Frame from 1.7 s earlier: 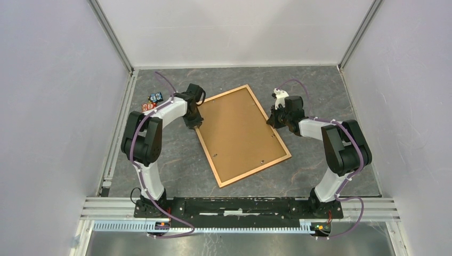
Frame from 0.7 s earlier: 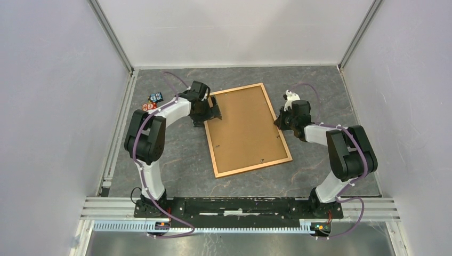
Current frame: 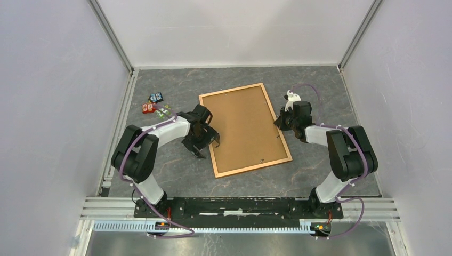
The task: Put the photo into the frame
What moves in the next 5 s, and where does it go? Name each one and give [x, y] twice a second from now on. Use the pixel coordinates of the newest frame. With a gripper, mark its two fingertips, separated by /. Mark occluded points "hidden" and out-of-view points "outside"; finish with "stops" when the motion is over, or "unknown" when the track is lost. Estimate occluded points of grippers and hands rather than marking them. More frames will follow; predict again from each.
robot's left gripper: [206, 157]/[218, 144] [205, 159]/[216, 146] [210, 152]/[213, 150] [205, 152]/[213, 148] [205, 154]/[219, 147] [207, 155]/[217, 149] [209, 153]/[215, 150] [208, 152]/[213, 151] [202, 145]/[220, 140] [208, 112]/[225, 108] [203, 105]/[221, 103]
robot's right gripper: [277, 122]/[277, 122] [277, 122]/[277, 122] [277, 122]/[277, 122] [277, 122]/[277, 122] [276, 122]/[276, 122] [276, 122]/[276, 122] [276, 122]/[276, 122] [276, 122]/[276, 122] [277, 124]/[280, 124] [260, 142]/[271, 140] [252, 135]/[269, 129]

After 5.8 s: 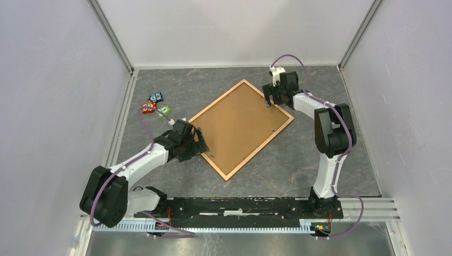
wooden picture frame: [237, 126] [240, 123] [246, 123] [241, 126] stops
robot's left gripper: [191, 157]/[208, 149] [199, 144]/[214, 135] [200, 130]/[216, 122] [195, 147]/[212, 138] [196, 151]/[209, 143] [197, 150]/[206, 144] [198, 148]/[203, 144] [198, 147]/[202, 145] [198, 133]/[216, 131] [248, 148]/[259, 163] [250, 148]/[257, 159]
robot's right gripper: [267, 102]/[283, 96] [277, 103]/[279, 103] [291, 117]/[291, 117] [286, 118]/[286, 118] stops

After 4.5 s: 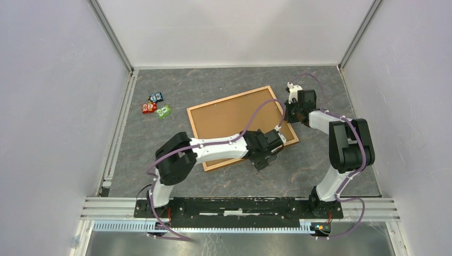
wooden picture frame: [241, 126] [241, 126] [239, 126] [236, 125] [238, 123] [239, 122] [239, 121] [284, 85] [293, 99] [300, 116] [300, 133]
robot's left gripper: [247, 148]/[259, 163] [250, 149]/[257, 159] [253, 155]/[253, 155] [253, 151]/[254, 151] [260, 143]/[261, 143] [262, 141]/[262, 141] [261, 131]/[266, 136] [212, 105]/[229, 116] [192, 111]/[209, 121] [185, 110]/[202, 119] [179, 108]/[196, 116]
robot's right gripper: [286, 118]/[286, 118] [285, 118]/[285, 118] [281, 120]/[289, 118] [297, 118]/[312, 123] [276, 124]/[284, 130] [269, 128]/[272, 132] [268, 128]/[269, 131] [301, 97]/[305, 99] [335, 81]/[341, 81] [298, 102]/[303, 99] [277, 140]/[278, 136]

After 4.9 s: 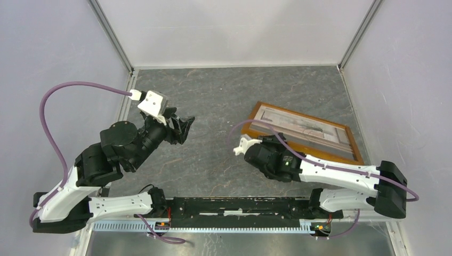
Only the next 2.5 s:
wooden picture frame: [302, 132] [295, 135] [292, 139] [290, 141] stops
robot's left gripper: [179, 108]/[196, 116] [177, 108]/[194, 116] [173, 109]/[190, 116] [171, 108]/[188, 115] [155, 104]/[174, 113] [127, 86]/[142, 95]
robot's right gripper: [279, 136]/[281, 132] [269, 147]/[270, 144] [268, 159]/[268, 148] [255, 170]/[257, 150] [238, 153]/[254, 132] [302, 107]/[326, 93]

